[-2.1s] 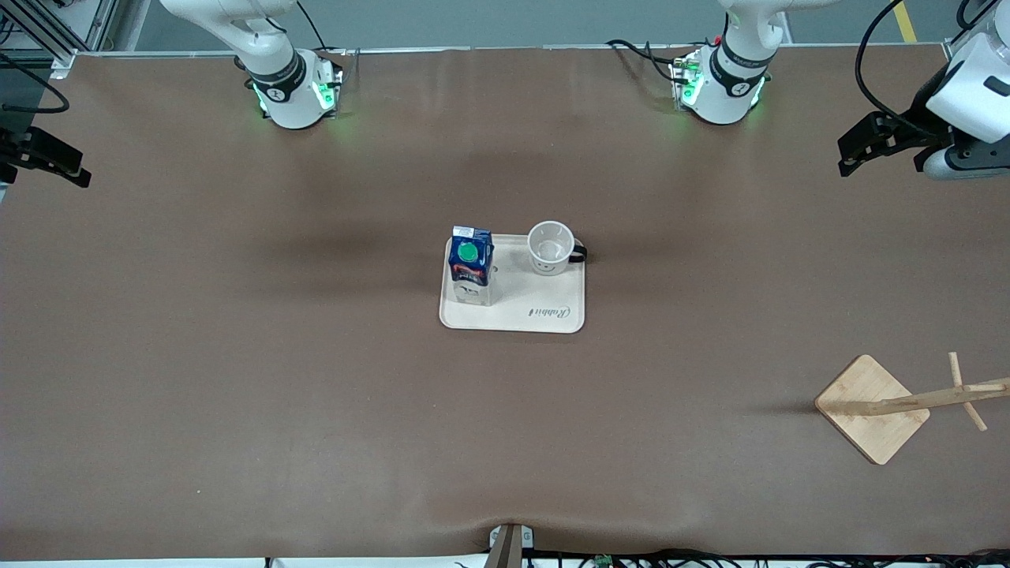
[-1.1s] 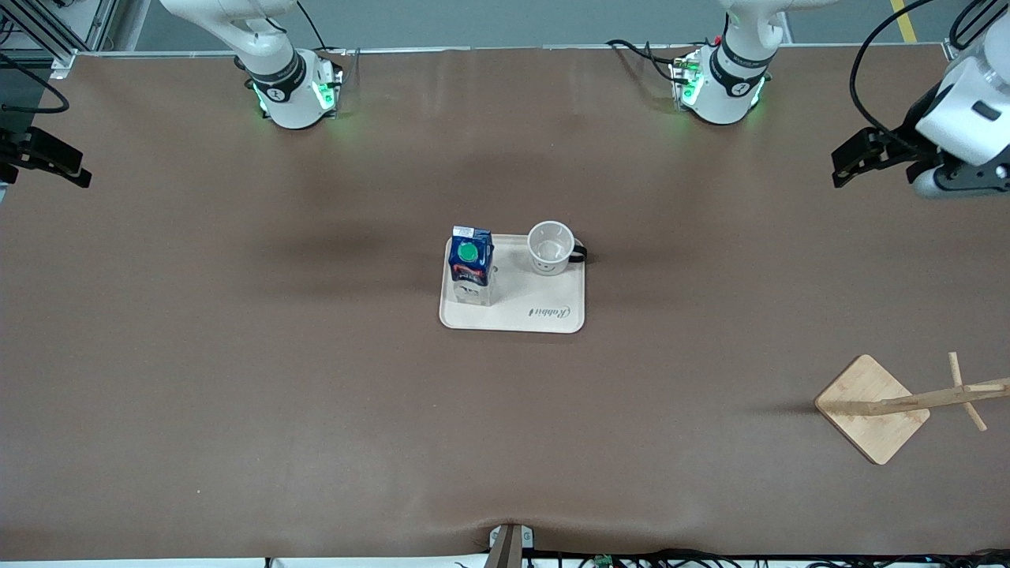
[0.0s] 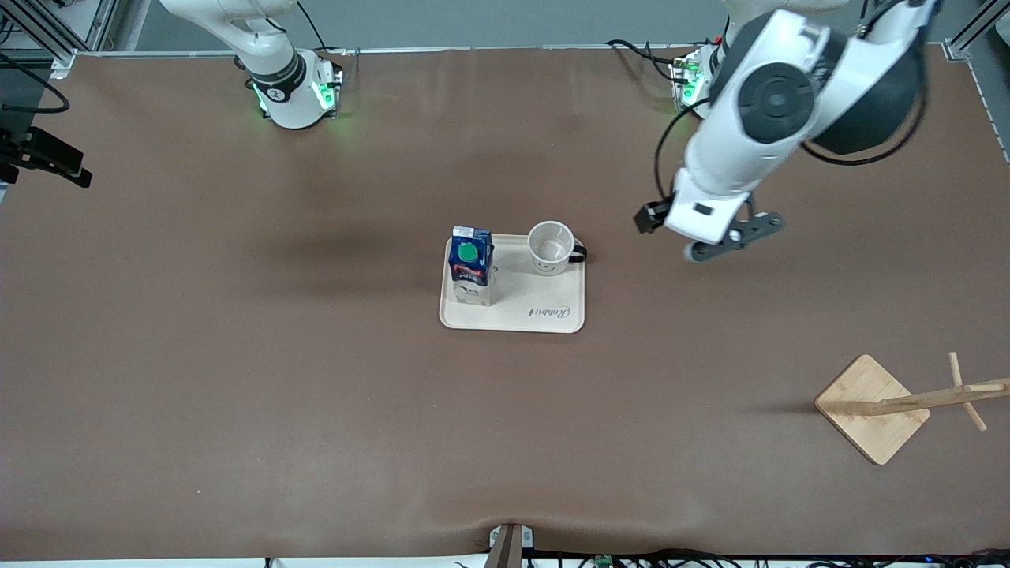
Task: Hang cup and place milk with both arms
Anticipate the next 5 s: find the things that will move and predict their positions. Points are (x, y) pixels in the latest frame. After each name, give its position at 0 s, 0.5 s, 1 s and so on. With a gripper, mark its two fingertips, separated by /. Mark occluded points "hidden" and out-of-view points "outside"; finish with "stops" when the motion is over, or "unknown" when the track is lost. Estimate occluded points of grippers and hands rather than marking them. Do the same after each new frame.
white smiley mug: (552, 248) (552, 248) (552, 248) (550, 252) (548, 256) (562, 271) (605, 298) (684, 324) (768, 335) (838, 337) (873, 336)
robot's left gripper: (649, 226)/(698, 206) (578, 232)/(613, 203) (552, 241)/(575, 207) (554, 242)/(565, 221) (554, 239)/(557, 232) (556, 252)/(557, 249) (617, 277)/(619, 274) (700, 310)/(704, 307) (791, 324)/(795, 323) (864, 330)/(869, 329) (910, 333)/(915, 333)
robot's right gripper: (19, 177)/(87, 181) (23, 179)/(91, 183) (28, 182)/(96, 185) (33, 186)/(100, 189) (66, 208)/(129, 210) (136, 216)/(188, 211) (237, 206)/(291, 209) (365, 219)/(418, 220) (423, 232)/(473, 228) (443, 240)/(490, 236) (452, 243)/(498, 240)

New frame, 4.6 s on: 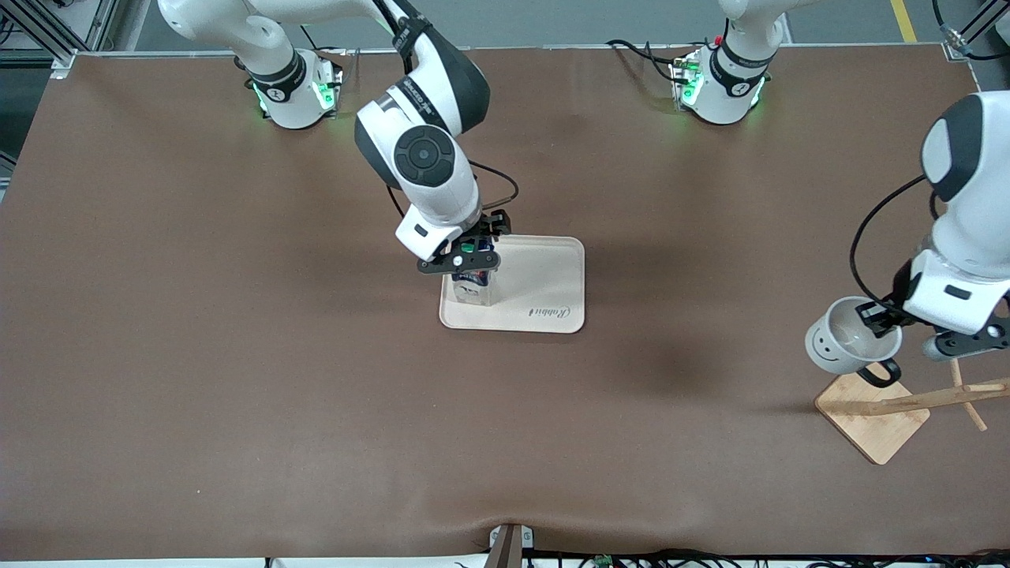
white smiley mug: (852, 338) (879, 336) (905, 334) (917, 337) (919, 346) (926, 349) (936, 348) (947, 357) (942, 398) (948, 405) (945, 396)
blue and white milk carton: (470, 265) (470, 265) (470, 265) (463, 258) (385, 254) (283, 254) (209, 253) (211, 256) (215, 254) (218, 248) (219, 246)
robot's left gripper: (877, 331)/(882, 330) (917, 332)/(922, 332) (942, 330)/(947, 330) (946, 335)/(951, 335) (945, 344)/(950, 344) (951, 349)/(956, 349) (962, 348)/(967, 348) (974, 345)/(979, 345) (961, 349)/(992, 345) (936, 336)/(994, 327) (914, 291)/(974, 279)
robot's right gripper: (447, 241)/(494, 236) (451, 245)/(498, 241) (446, 260)/(489, 257) (448, 248)/(484, 248) (354, 249)/(392, 254) (223, 251)/(261, 257) (167, 250)/(200, 253) (176, 249)/(206, 254) (180, 249)/(209, 253) stops

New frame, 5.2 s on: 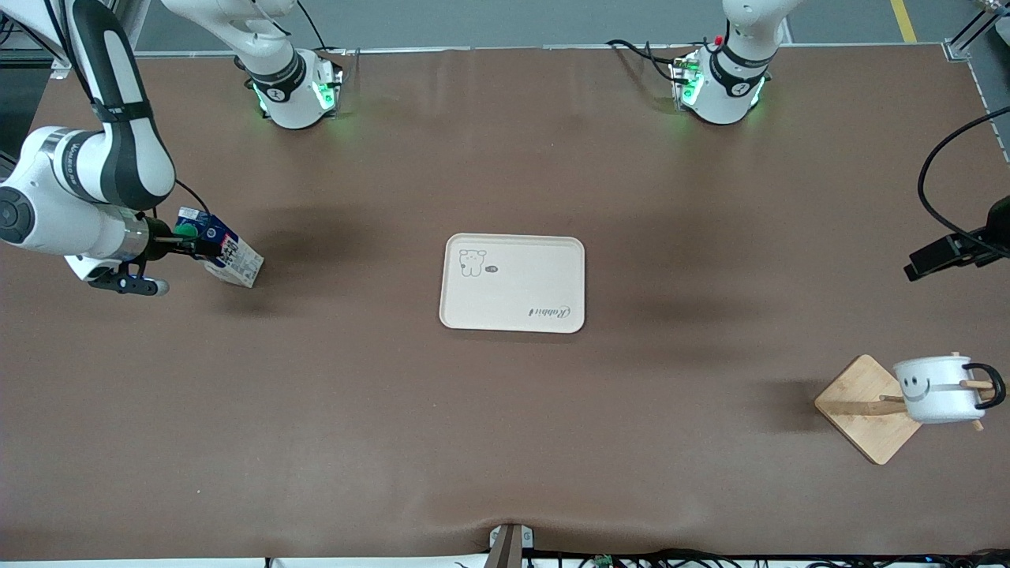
robot's left gripper: (910, 275)/(971, 262) (912, 237)/(978, 225) (892, 212)/(964, 200) (872, 186)/(941, 177) (876, 175)/(946, 167) (867, 163)/(935, 156) (863, 168)/(930, 161) (869, 166)/(937, 159) (866, 157)/(935, 150) stops
robot's right gripper: (175, 244)/(216, 250) (175, 244)/(216, 250) (175, 243)/(216, 249) (164, 245)/(207, 250) (129, 248)/(177, 253) (50, 259)/(110, 263) (15, 185)/(86, 187) (29, 169)/(94, 172) (23, 181)/(90, 181) stops

